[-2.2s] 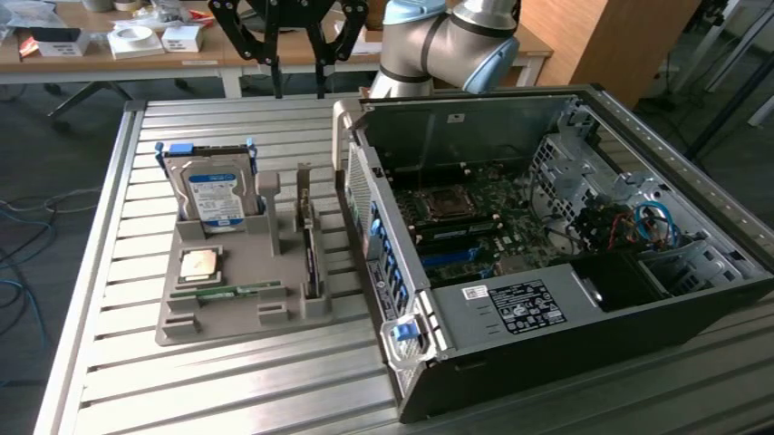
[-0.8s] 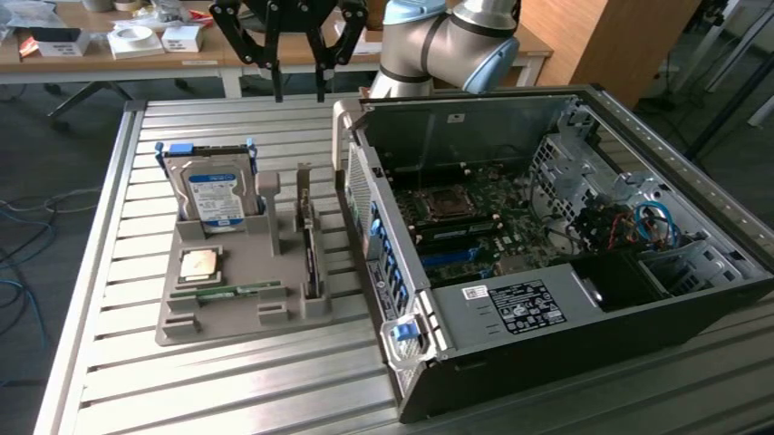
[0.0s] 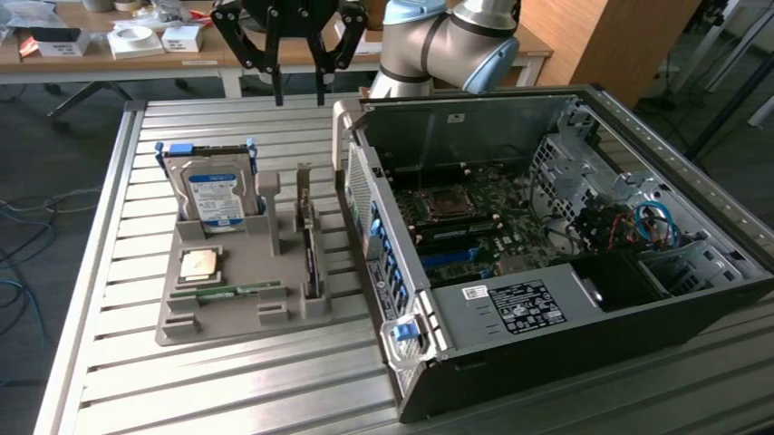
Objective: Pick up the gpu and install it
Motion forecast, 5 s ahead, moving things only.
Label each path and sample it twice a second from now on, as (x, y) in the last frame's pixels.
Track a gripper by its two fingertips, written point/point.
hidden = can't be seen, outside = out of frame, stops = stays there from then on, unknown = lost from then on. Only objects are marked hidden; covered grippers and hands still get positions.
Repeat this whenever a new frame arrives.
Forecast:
gripper: (318, 102)/(281, 103) (318, 104)/(281, 104) (318, 104)/(281, 104) (318, 104)/(281, 104) (318, 104)/(281, 105) (317, 105)/(280, 106) (316, 106)/(279, 108) (316, 110)/(280, 112) (316, 115)/(280, 117) stops

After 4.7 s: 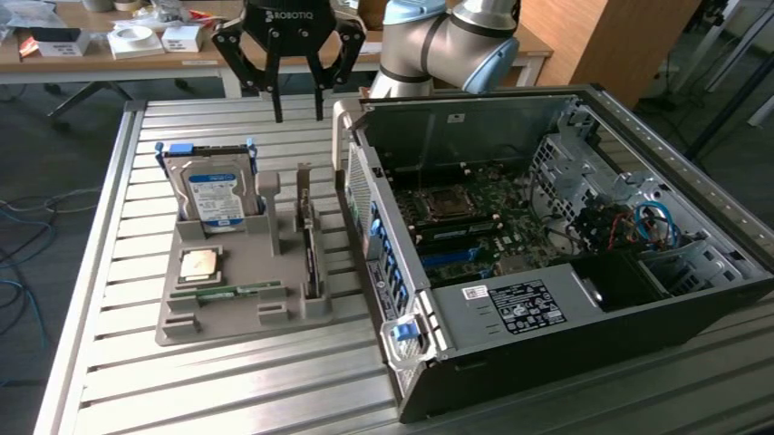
gripper: (316, 118)/(280, 120) (317, 118)/(280, 120) (317, 122)/(281, 124) (317, 128)/(281, 130) (317, 135)/(282, 137) (317, 140)/(283, 142) (317, 144)/(283, 146) (317, 147)/(283, 149) (318, 153)/(284, 155) (318, 158)/(285, 160) (318, 160)/(285, 162)

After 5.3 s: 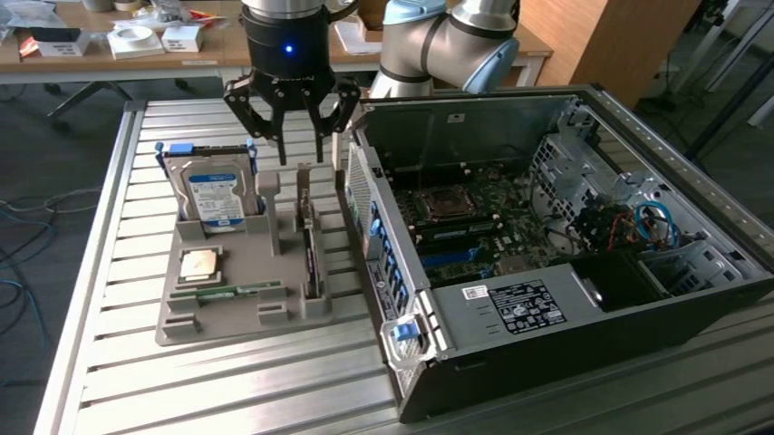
gripper: (318, 160)/(285, 162) (318, 161)/(285, 163) (318, 165)/(285, 167) (318, 169)/(285, 171) (318, 172)/(284, 175) (318, 174)/(284, 177) (318, 174)/(284, 177) (318, 177)/(284, 180) (318, 182)/(285, 185) (318, 186)/(285, 189) (318, 189)/(285, 192)

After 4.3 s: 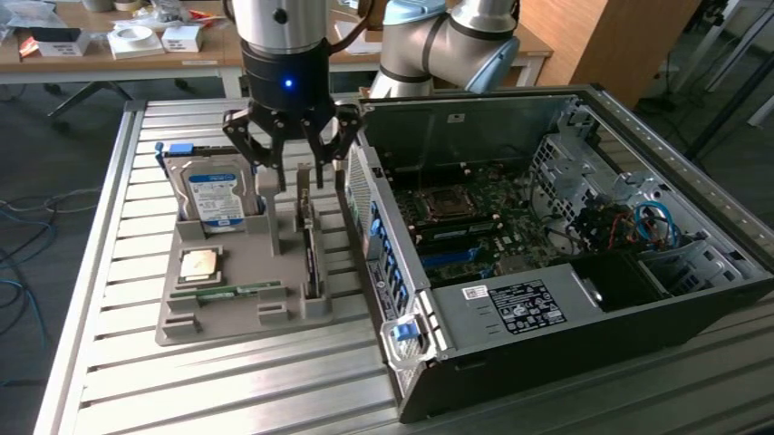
gripper: (318, 185)/(285, 188) (318, 188)/(285, 191) (318, 192)/(286, 194) (319, 195)/(286, 198) (319, 196)/(286, 199) (319, 197)/(286, 200) (319, 199)/(287, 202) stops

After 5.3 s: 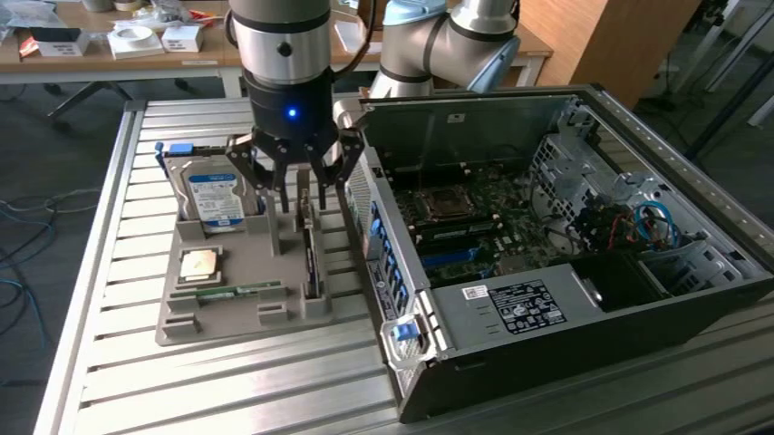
gripper: (321, 206)/(288, 209) (321, 207)/(288, 210) (321, 207)/(288, 210) (322, 207)/(289, 210) (322, 208)/(289, 211) (322, 213)/(290, 216) (322, 216)/(290, 219) (322, 218)/(290, 222) stops

